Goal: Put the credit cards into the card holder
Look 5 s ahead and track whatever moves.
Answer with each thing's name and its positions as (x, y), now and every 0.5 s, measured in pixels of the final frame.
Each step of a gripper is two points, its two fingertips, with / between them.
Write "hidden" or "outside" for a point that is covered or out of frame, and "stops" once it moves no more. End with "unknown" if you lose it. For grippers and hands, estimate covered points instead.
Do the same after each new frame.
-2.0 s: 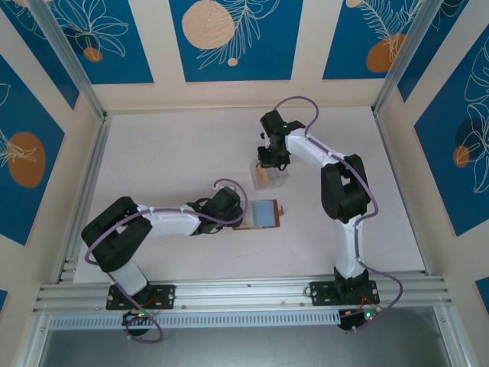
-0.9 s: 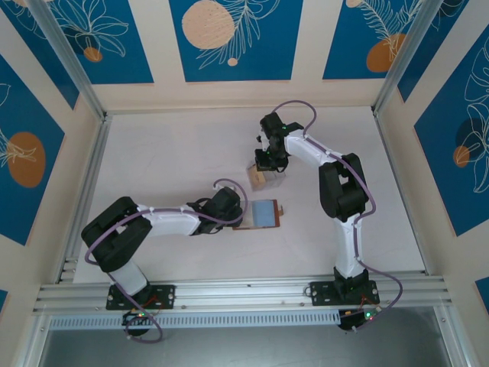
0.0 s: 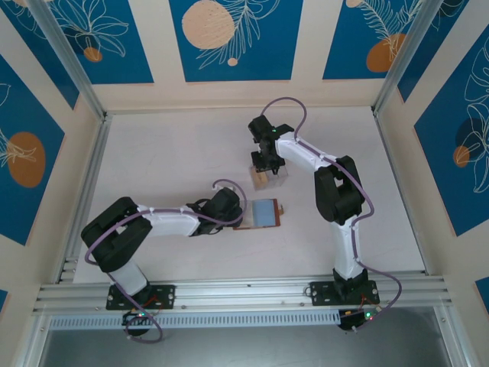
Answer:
clear plastic card box: (268, 174) (269, 174) (270, 174) (277, 172) stops
robot's right gripper: (261, 169)/(268, 167) (261, 172)/(268, 170) (266, 170)/(269, 169) (269, 168)/(270, 167) (266, 169)/(270, 168) (266, 168)/(271, 167) (265, 167)/(269, 167) (263, 158)/(267, 158) stops

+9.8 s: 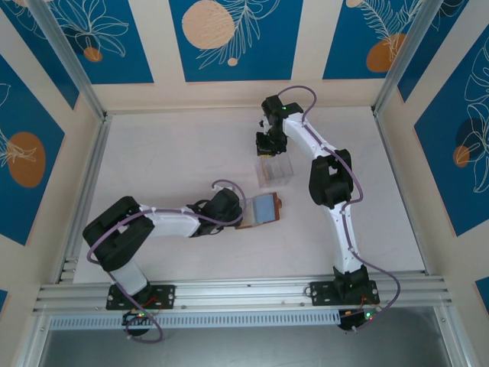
black credit card: hidden hidden (264, 170) (267, 170) (270, 169) (278, 163) (282, 161) (279, 164) (278, 169) stops
robot's right gripper: (261, 155)/(263, 156) (261, 156)/(263, 156) (263, 156)/(263, 156) (266, 157)/(267, 157) (270, 159)/(270, 159) (279, 149)/(279, 149) (286, 145)/(287, 145) (280, 150)/(280, 150) (278, 158)/(278, 158) (274, 162)/(278, 162) (273, 169)/(279, 168)

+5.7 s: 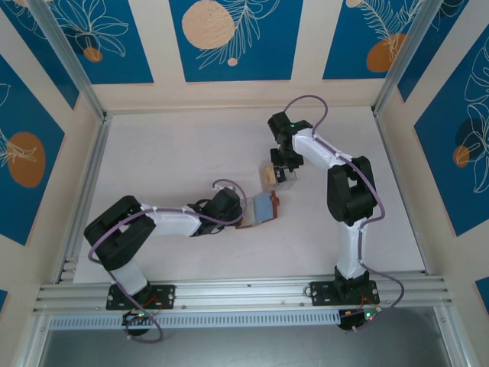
brown card holder with blue sleeves: (256, 210) (256, 210) (256, 210) (258, 212) (261, 215) (260, 218) stops
black credit card: (280, 173) (280, 172) (280, 172) (274, 180) (263, 196) (262, 205) (260, 208) (258, 208) (258, 213) (258, 217) (258, 220)
robot's left gripper: (235, 214)/(239, 214) (235, 214)/(239, 214) (235, 214)/(239, 214) (235, 215)/(239, 215) (237, 216)/(242, 217) (233, 222)/(242, 223) (230, 223)/(239, 225) stops
robot's right gripper: (280, 168)/(288, 167) (282, 170)/(283, 170) (282, 166)/(282, 166) (279, 162)/(279, 162) (262, 187)/(262, 187) (265, 200)/(266, 200) (265, 204)/(265, 205) (261, 204)/(262, 204) (263, 211)/(264, 211) (264, 215)/(265, 215) (264, 218)/(264, 218)

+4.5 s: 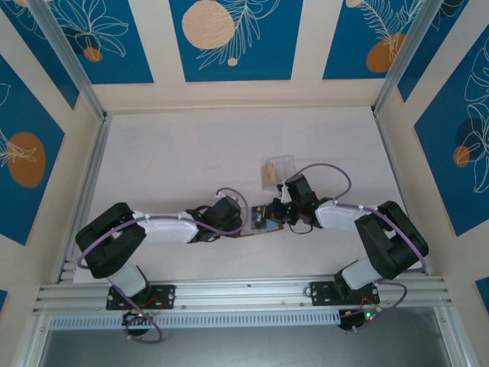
black credit card: (258, 217) (258, 220) (251, 220) stops
robot's right gripper: (264, 215)/(265, 215) (264, 218)/(264, 218) (256, 217)/(256, 217) (252, 218)/(252, 218) (251, 213)/(257, 214) (265, 217)/(274, 216) (264, 215)/(267, 215) (263, 214)/(264, 214) (248, 215)/(252, 215) (243, 204)/(250, 205) (252, 214)/(253, 214)

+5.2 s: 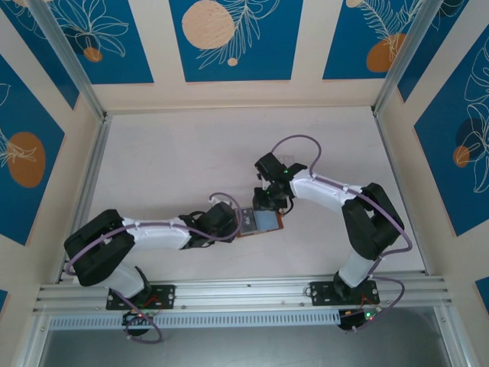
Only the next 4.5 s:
brown card holder with blue sleeves: (259, 219) (259, 219) (259, 220) (261, 224) (262, 230) (261, 236) (261, 236) (260, 235) (259, 232) (258, 229)
black credit card: (248, 220) (248, 220) (248, 222) (250, 228) (251, 234) (250, 236) (250, 236) (249, 236) (247, 233) (247, 231)
robot's left gripper: (224, 228)/(233, 229) (224, 227)/(233, 228) (225, 228)/(233, 229) (225, 228)/(233, 229) (225, 228)/(233, 229) (225, 228)/(233, 229) (225, 227)/(233, 229) (224, 230)/(237, 232) (231, 230)/(241, 233) (225, 223)/(240, 225)
robot's right gripper: (258, 208)/(263, 208) (264, 210)/(269, 209) (265, 210)/(265, 210) (247, 215)/(248, 215) (240, 222)/(247, 223) (237, 218)/(245, 220) (255, 216)/(257, 216) (253, 233)/(255, 233) (251, 230)/(253, 230) (247, 226)/(249, 226)

